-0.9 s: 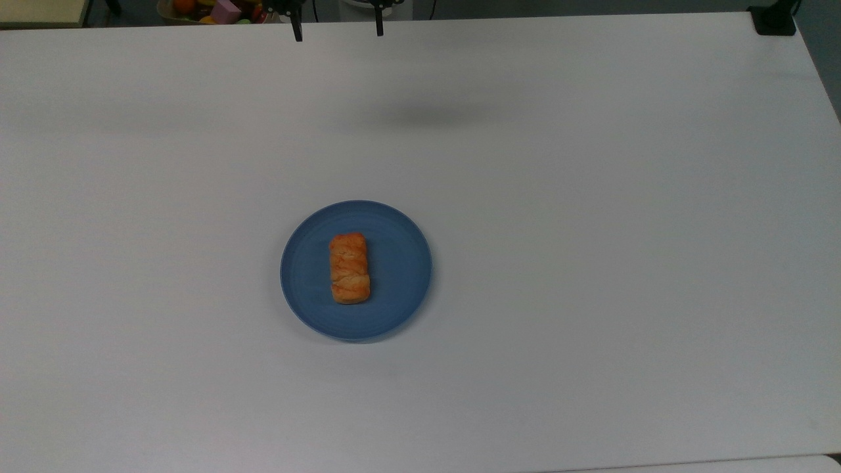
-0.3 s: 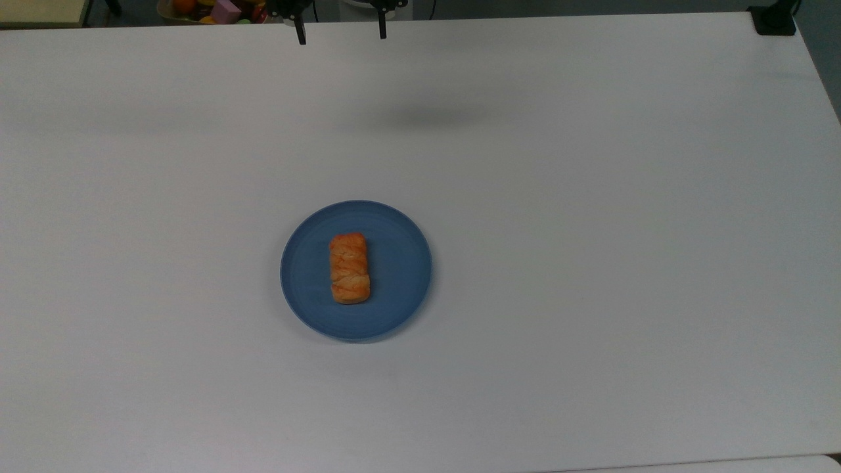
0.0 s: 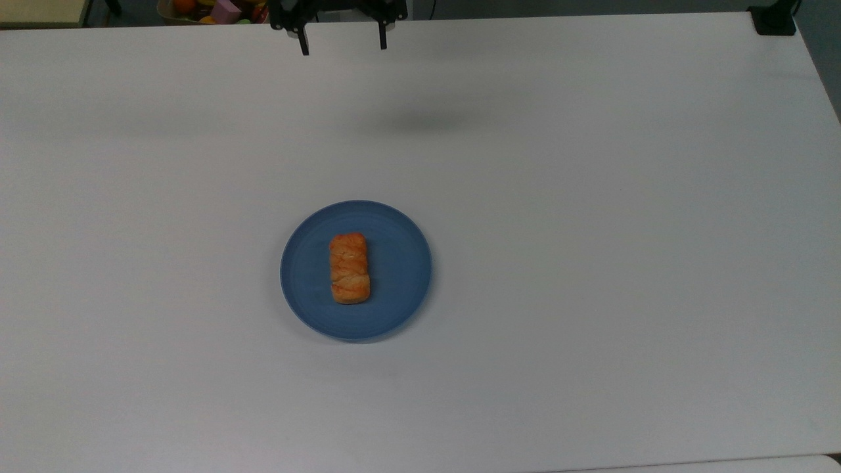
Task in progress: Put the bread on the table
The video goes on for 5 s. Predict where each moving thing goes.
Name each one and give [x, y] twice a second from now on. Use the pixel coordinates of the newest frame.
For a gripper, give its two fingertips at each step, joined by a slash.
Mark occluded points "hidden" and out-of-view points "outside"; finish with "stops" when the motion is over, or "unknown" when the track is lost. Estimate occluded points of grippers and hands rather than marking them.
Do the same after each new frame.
bread pastry: [350, 268] [350, 268] [350, 268] [350, 268] [350, 268] [350, 268] [343, 256] [316, 218] [248, 155] [129, 93] [87, 74]
gripper: [308, 51]/[378, 45] [311, 106]/[380, 101] [297, 199]/[365, 197] [307, 254]/[370, 251] [315, 264]/[374, 261] [324, 267]/[372, 264] [340, 269]/[362, 267] [327, 240]/[349, 239] [240, 153]/[265, 154] [113, 92]/[139, 92] [74, 76]/[98, 73]

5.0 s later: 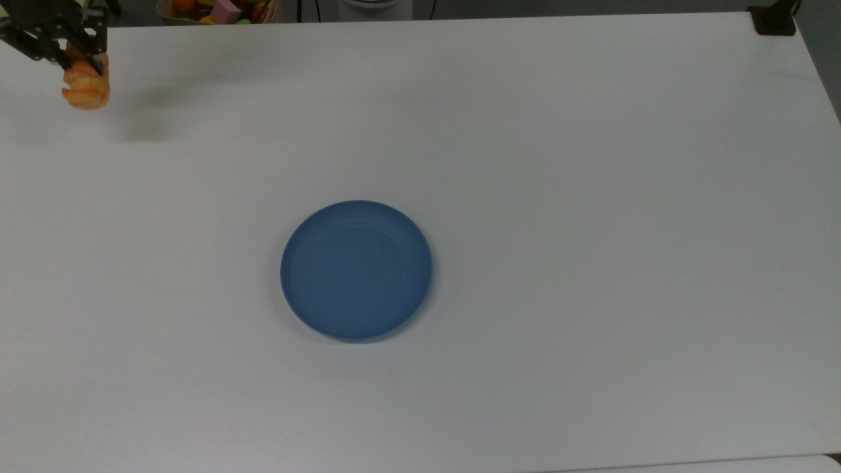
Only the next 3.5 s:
bread pastry: [87, 74] [91, 106] [95, 125] stops
gripper: [74, 76]/[98, 73] [73, 110]/[95, 109] [84, 127]/[108, 125] [60, 120]/[115, 119] [44, 80]/[102, 95] [97, 7]/[155, 31] outside outside

